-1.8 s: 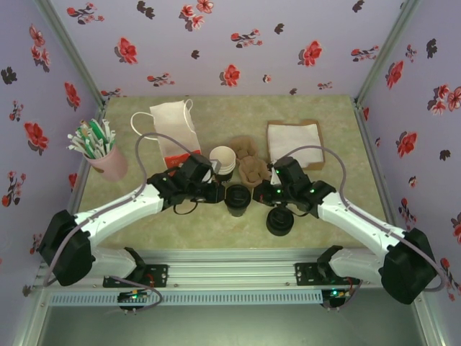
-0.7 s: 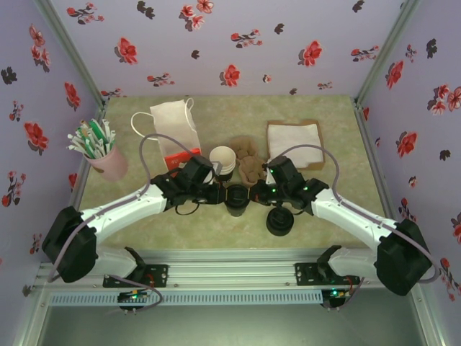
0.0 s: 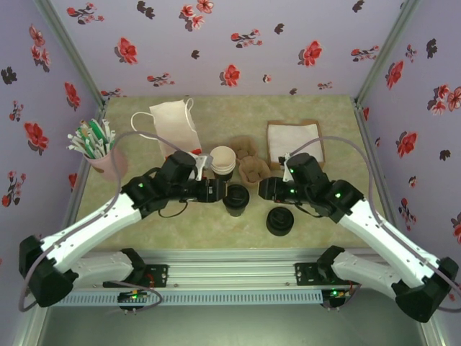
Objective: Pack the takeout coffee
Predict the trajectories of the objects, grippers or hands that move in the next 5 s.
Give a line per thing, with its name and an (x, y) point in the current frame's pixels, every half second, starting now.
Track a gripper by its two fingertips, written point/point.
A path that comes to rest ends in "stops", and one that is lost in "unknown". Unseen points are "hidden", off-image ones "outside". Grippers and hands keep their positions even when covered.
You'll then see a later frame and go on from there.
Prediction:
red and white paper bag: (179, 149) (179, 149) (179, 149) (179, 149) (179, 149) (179, 149) (179, 149) (178, 149) (178, 149) (182, 149) (189, 156)
robot's left gripper: (214, 186)/(225, 186) (184, 186)/(205, 189) (160, 188)/(185, 190) (160, 179)/(187, 180) (143, 166)/(172, 165) (138, 131)/(156, 131) (147, 141)/(156, 140) (149, 147)/(157, 144) (149, 149)/(159, 143) (161, 148)/(161, 148) (167, 158)/(167, 158)
robot's right gripper: (259, 189)/(269, 191) (262, 196)/(286, 196) (266, 196)/(290, 196) (275, 189)/(302, 192) (281, 180)/(309, 183) (280, 179)/(308, 182) (277, 181)/(304, 185) (274, 182)/(301, 185) (276, 184)/(302, 187) (279, 186)/(306, 189) (284, 191)/(311, 194)

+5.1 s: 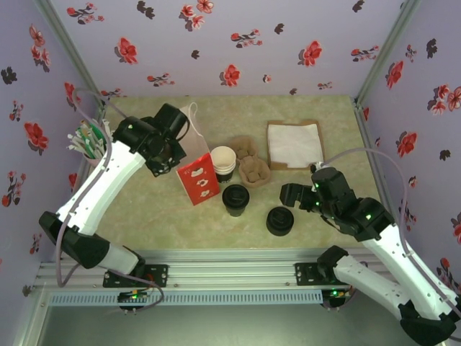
red and white paper bag: (190, 158) (186, 174) (183, 173) stops
robot's left gripper: (168, 161)/(168, 161) (168, 167)/(168, 167) (169, 175)/(179, 167) (141, 173)/(168, 160) (133, 139)/(166, 134) (139, 99)/(166, 89) (159, 97)/(182, 88) (164, 101)/(187, 92) stops
robot's right gripper: (284, 191)/(311, 195) (284, 192)/(311, 195) (283, 193)/(309, 196) (279, 190)/(305, 192) (255, 164)/(276, 162) (248, 154)/(263, 152) (245, 155)/(256, 153) (244, 159)/(254, 157) stops

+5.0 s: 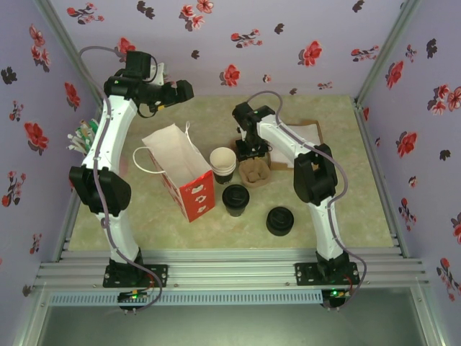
red and white paper bag: (181, 173) (181, 173) (181, 173) (181, 173) (181, 173) (181, 173) (181, 173) (181, 173) (181, 173) (183, 176) (188, 183)
brown pulp cup carrier: (249, 161) (249, 161) (249, 161) (249, 161) (250, 159) (252, 153) (257, 143) (247, 142) (224, 141) (199, 142) (183, 142)
robot's left gripper: (167, 103)/(189, 93) (167, 103)/(189, 93) (167, 103)/(189, 93) (169, 103)/(192, 94) (170, 104)/(193, 95) (167, 100)/(190, 91) (134, 87)/(158, 75) (133, 109)/(145, 99) (146, 132)/(152, 127) (154, 142)/(160, 138) (166, 146)/(172, 142)
robot's right gripper: (243, 161)/(253, 159) (244, 161)/(253, 159) (244, 162)/(253, 160) (244, 162)/(252, 160) (244, 159)/(253, 157) (246, 154)/(255, 153) (252, 142)/(262, 141) (243, 143)/(253, 140) (219, 145)/(228, 141) (195, 147)/(204, 143) (180, 148)/(189, 143)

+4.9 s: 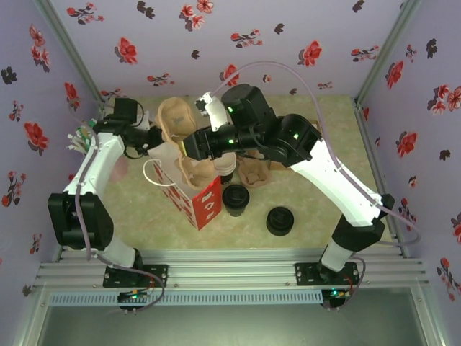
brown pulp cup carrier: (185, 143) (176, 140) (177, 144) (178, 149) (179, 153) (186, 158) (188, 160) (190, 163) (190, 166) (191, 169) (190, 173)
robot's left gripper: (162, 146)/(168, 142) (151, 142)/(165, 132) (110, 139)/(130, 121) (110, 152)/(130, 135) (111, 154)/(131, 136) (116, 158)/(136, 142) (120, 159)/(138, 142) stops
robot's right gripper: (183, 147)/(191, 143) (172, 144)/(181, 140) (165, 151)/(174, 147) (171, 152)/(180, 149) (175, 155)/(184, 152) (183, 160)/(192, 156) (183, 164)/(192, 160) (186, 166)/(195, 162) (186, 168)/(195, 163) (185, 173)/(194, 168) (186, 176)/(195, 170)

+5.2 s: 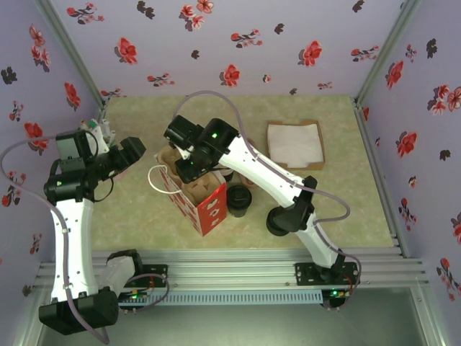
brown pulp cup carrier: (189, 175) (190, 175) (191, 175) (191, 175) (190, 176) (190, 180) (190, 182) (190, 184) (190, 187) (191, 189) (191, 191)
robot's left gripper: (124, 159)/(139, 145) (132, 159)/(147, 147) (137, 162)/(152, 154) (138, 164)/(153, 156) (137, 164)/(152, 156) (137, 164)/(152, 155) (137, 163)/(152, 155) (134, 163)/(150, 155) (134, 163)/(149, 155) (127, 163)/(145, 154) (111, 160)/(133, 148)
robot's right gripper: (185, 178)/(194, 173) (187, 177)/(195, 172) (188, 178)/(196, 173) (188, 179)/(196, 174) (188, 181)/(196, 176) (188, 188)/(195, 182) (188, 190)/(195, 184) (189, 192)/(196, 187) (189, 195)/(196, 190) stops

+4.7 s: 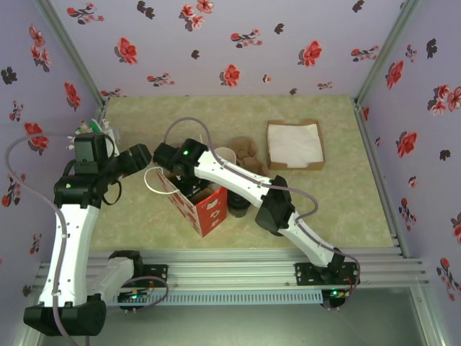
robot's left gripper: (122, 161)/(141, 151) (111, 161)/(133, 149) (111, 161)/(133, 149) (111, 161)/(133, 149) (111, 161)/(133, 149) (111, 161)/(133, 149) (112, 159)/(136, 146) (103, 160)/(129, 146) (103, 169)/(127, 156) (111, 185)/(128, 177) (113, 202)/(127, 195)
robot's right gripper: (189, 197)/(196, 192) (190, 200)/(197, 195) (190, 202)/(197, 197) (190, 204)/(198, 199) (189, 206)/(199, 199) (184, 203)/(198, 194) (178, 193)/(196, 182) (172, 182)/(193, 170) (170, 166)/(193, 154) (196, 175)/(218, 162) (224, 189)/(244, 179)

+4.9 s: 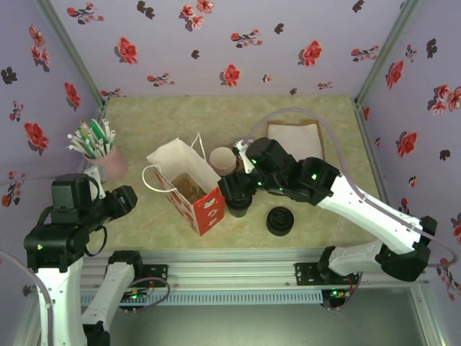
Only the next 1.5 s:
robot's left gripper: (112, 200)/(127, 192) (133, 211)/(141, 206) (145, 196)/(151, 191) (147, 181)/(153, 176)
robot's right gripper: (221, 185)/(241, 174) (228, 206)/(244, 196) (222, 207)/(237, 198) (212, 198)/(227, 190)

